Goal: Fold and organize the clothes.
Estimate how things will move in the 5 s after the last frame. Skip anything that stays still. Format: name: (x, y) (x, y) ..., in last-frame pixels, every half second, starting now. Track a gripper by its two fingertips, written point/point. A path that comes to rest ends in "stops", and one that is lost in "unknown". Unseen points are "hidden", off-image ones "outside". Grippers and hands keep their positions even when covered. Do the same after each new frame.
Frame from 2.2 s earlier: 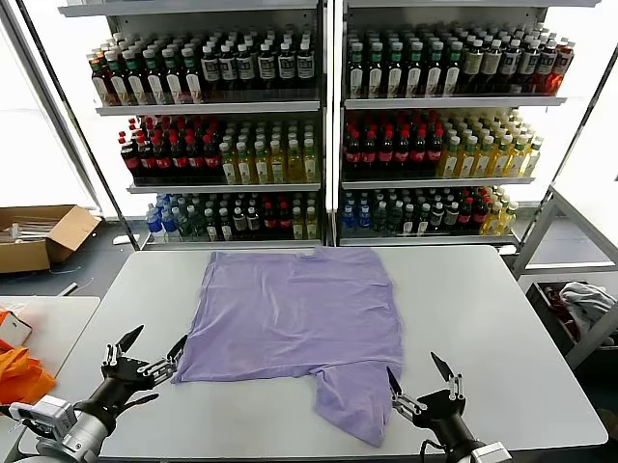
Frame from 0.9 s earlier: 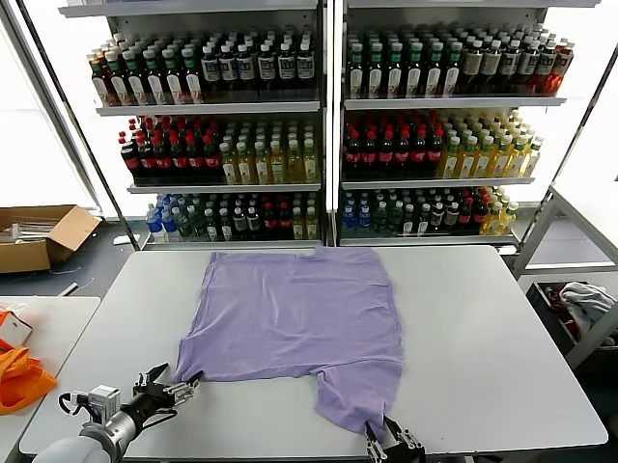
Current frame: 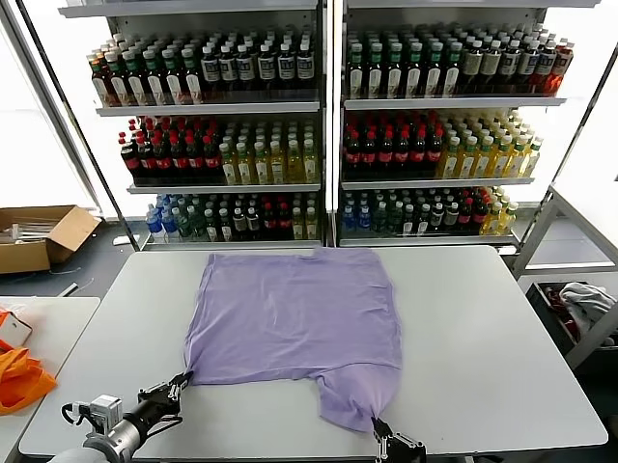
purple T-shirt: (303, 326) (307, 340) (308, 340) (305, 323) (302, 311) (301, 309) (301, 309) (301, 309) (303, 311) (304, 326) (304, 342)
robot's left gripper: (189, 378)/(191, 379) (189, 381)/(191, 381) (185, 383)/(187, 384) (189, 354)/(192, 355) (193, 325)/(195, 326) (180, 313)/(199, 316) (174, 328)/(207, 334) (183, 336)/(202, 338) (193, 345)/(195, 346) (190, 363)/(193, 363) (179, 405)/(183, 406)
robot's right gripper: (379, 418)/(376, 419) (396, 437)/(393, 438) (395, 412)/(391, 413) (398, 346)/(395, 346) (381, 304)/(379, 305) (389, 299)/(371, 303) (421, 333)/(385, 340) (404, 353)/(388, 355) (397, 360)/(395, 361) (409, 374)/(406, 374) (426, 399)/(419, 401)

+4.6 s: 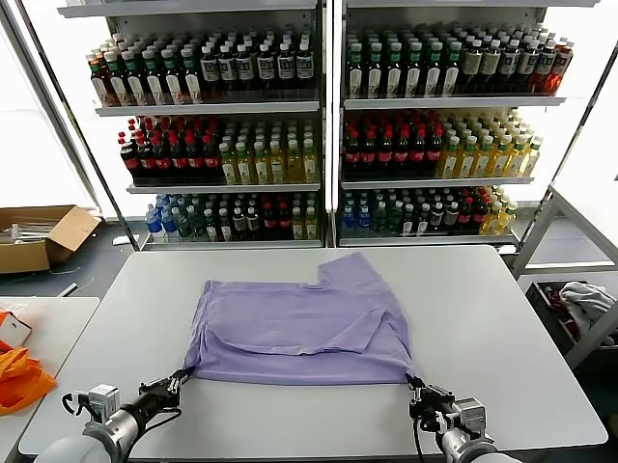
purple T-shirt: (304, 330) (304, 345) (304, 358) (304, 358) (304, 358) (304, 358) (304, 358) (306, 363) (308, 371) (310, 379) (308, 383)
robot's left gripper: (190, 370)/(192, 371) (175, 411)/(183, 412) (148, 398)/(180, 405) (159, 344)/(191, 354) (175, 312)/(204, 319) (183, 305)/(211, 310) (201, 312)/(213, 314) (206, 311)/(208, 311) (199, 303)/(200, 304) (197, 343)/(199, 344) (181, 376)/(191, 379)
robot's right gripper: (413, 379)/(410, 379) (431, 398)/(419, 400) (446, 344)/(411, 354) (413, 290)/(381, 299) (381, 268)/(352, 274) (371, 274)/(349, 278) (361, 282)/(355, 283) (356, 275)/(354, 275) (373, 278)/(371, 279) (408, 331)/(406, 332) (430, 361)/(413, 363)

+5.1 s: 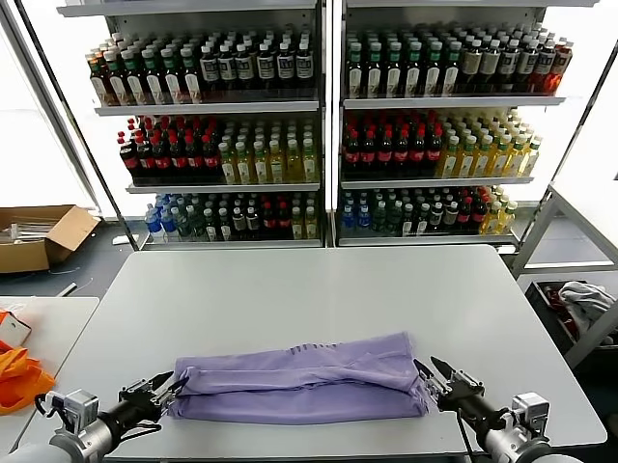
purple T-shirt: (307, 383) (307, 383) (309, 383) (311, 383) (275, 378) (239, 373) (211, 370) (214, 373) stops
robot's left gripper: (173, 374)/(187, 380) (154, 373)/(192, 377) (175, 389)/(201, 387) (199, 391)/(202, 390) (142, 366)/(145, 366) (70, 320)/(73, 320) (183, 332)/(186, 332) (236, 358)/(251, 363) (201, 338)/(239, 347) (153, 347)/(190, 345) (160, 361)/(190, 356)
robot's right gripper: (437, 359)/(416, 362) (480, 359)/(440, 360) (496, 359)/(455, 359) (497, 357)/(456, 356) (502, 356)/(460, 354) (505, 355)/(462, 354) (508, 361)/(465, 359) (504, 371)/(461, 368) (495, 373)/(454, 371) (490, 375)/(448, 374) (486, 373)/(444, 373)

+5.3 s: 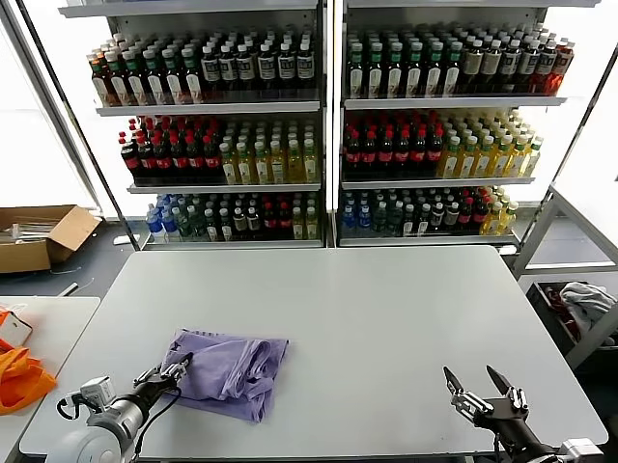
purple T-shirt: (220, 374) (159, 361) (116, 349) (167, 343) (232, 346) (249, 349) (249, 349) (268, 349) (299, 349) (330, 348) (336, 348)
robot's left gripper: (173, 362)/(190, 358) (147, 339)/(150, 338) (57, 323)/(60, 320) (163, 313)/(167, 312) (276, 334)/(288, 333) (256, 311)/(288, 308) (204, 296)/(242, 294) (188, 298)/(226, 295) (185, 297)/(223, 294) (191, 298)/(229, 294) (186, 299)/(224, 296)
robot's right gripper: (487, 369)/(445, 369) (488, 363)/(446, 363) (480, 359)/(439, 361) (492, 361)/(449, 361) (492, 366)/(448, 366) (417, 361)/(378, 363) (331, 347)/(295, 352) (309, 343)/(292, 346) (327, 346)/(324, 347) (396, 327)/(382, 330) (387, 316)/(352, 325)

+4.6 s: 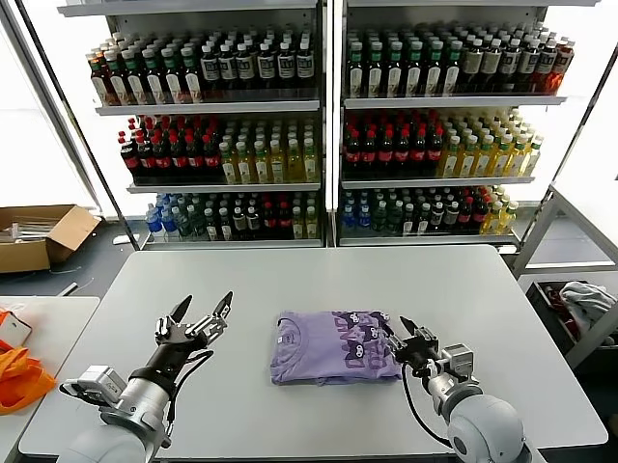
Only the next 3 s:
robot's left gripper: (191, 298)/(228, 294) (185, 300)/(223, 297) (187, 298)/(225, 295) (185, 303)/(222, 299) (176, 297)/(214, 294) (172, 296)/(211, 293) (147, 298)/(188, 296)
robot's right gripper: (401, 319)/(383, 323) (384, 323)/(349, 332) (367, 318)/(331, 327) (328, 320)/(293, 330) (344, 302)/(307, 311) (420, 301)/(377, 306) (483, 322)/(436, 326)

